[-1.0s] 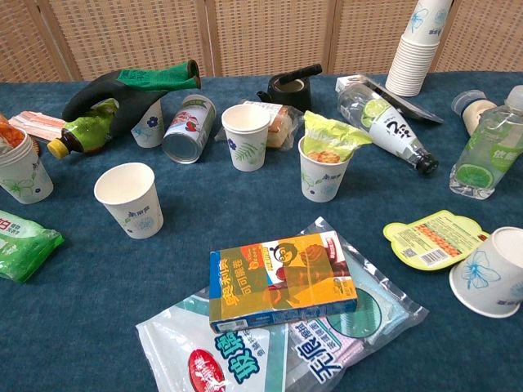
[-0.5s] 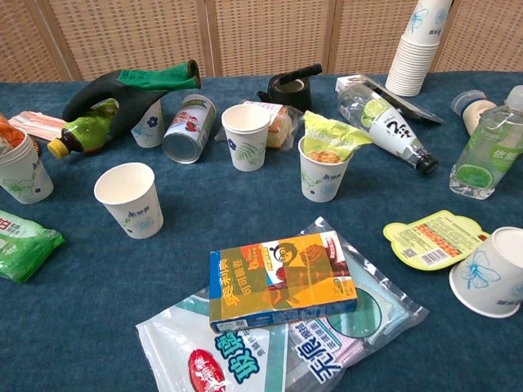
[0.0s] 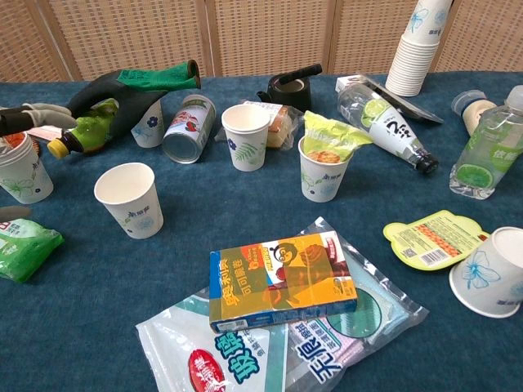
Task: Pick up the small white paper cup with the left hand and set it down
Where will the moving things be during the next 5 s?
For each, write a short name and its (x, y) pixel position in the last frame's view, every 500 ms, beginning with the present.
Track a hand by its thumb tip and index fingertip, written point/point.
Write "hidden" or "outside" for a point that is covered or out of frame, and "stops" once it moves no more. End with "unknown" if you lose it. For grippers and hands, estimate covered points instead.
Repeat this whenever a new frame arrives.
small white paper cup: (131, 200) (131, 200) (131, 201) (134, 200) (141, 197) (164, 199) (205, 204) (178, 212) stops
left robot hand: (30, 212)/(76, 124) (85, 222)/(128, 142) (118, 228)/(154, 165) (129, 224)/(159, 171) (138, 216)/(162, 168) (161, 215)/(177, 167) (202, 220)/(208, 170) (160, 225)/(184, 144) (175, 232)/(209, 154) (191, 237)/(231, 166) (198, 241)/(226, 194)

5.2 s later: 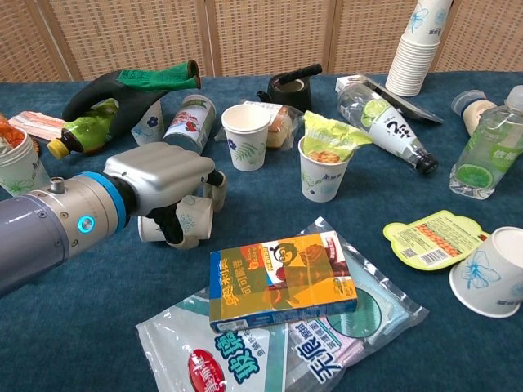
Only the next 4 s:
small white paper cup: (174, 216) (170, 215) (186, 194) (188, 181) (192, 180) (189, 192) (175, 201) (167, 204) (167, 204)
left robot hand: (198, 243)/(217, 209) (197, 234)/(209, 205) (217, 200)/(221, 170) (213, 178)/(210, 149) (218, 176)/(211, 147) (214, 191)/(208, 161) (196, 190)/(196, 145) (169, 183)/(179, 112) (72, 179)/(98, 84)

